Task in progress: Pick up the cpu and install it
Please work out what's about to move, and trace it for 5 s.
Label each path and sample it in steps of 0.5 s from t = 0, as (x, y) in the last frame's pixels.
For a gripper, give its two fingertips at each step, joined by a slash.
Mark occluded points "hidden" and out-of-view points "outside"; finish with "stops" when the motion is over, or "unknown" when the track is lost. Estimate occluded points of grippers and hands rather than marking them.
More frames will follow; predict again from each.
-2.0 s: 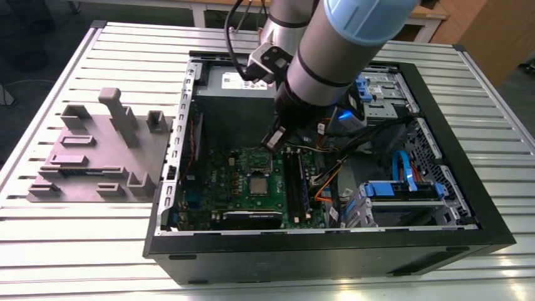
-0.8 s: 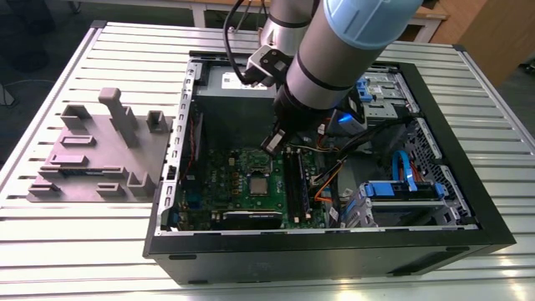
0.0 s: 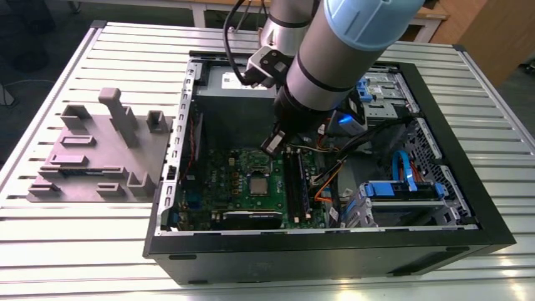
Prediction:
metal CPU socket load plate: (259, 163) (259, 163) (259, 164) (259, 165) (259, 166) (259, 167) (259, 171) (259, 176) (259, 181) (258, 186) (258, 186)
gripper: (278, 151)/(278, 151) (278, 152)/(278, 152) (278, 153)/(278, 153) (278, 154)/(278, 154) (278, 155)/(278, 155) (278, 157)/(278, 157) (277, 158)/(277, 158) (273, 161)/(273, 161) (271, 166)/(270, 166) (270, 167)/(270, 167) (265, 168)/(265, 168)

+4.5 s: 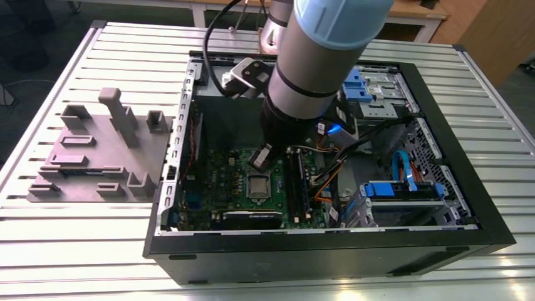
gripper: (270, 167)/(270, 167) (265, 168)/(265, 168) (265, 168)/(264, 168) (265, 168)/(265, 168) (265, 168)/(265, 168) (273, 168)/(273, 168) (275, 167)/(275, 167) (276, 165)/(276, 165) (278, 163)/(278, 163) (283, 160)/(282, 160) (284, 155)/(284, 155)

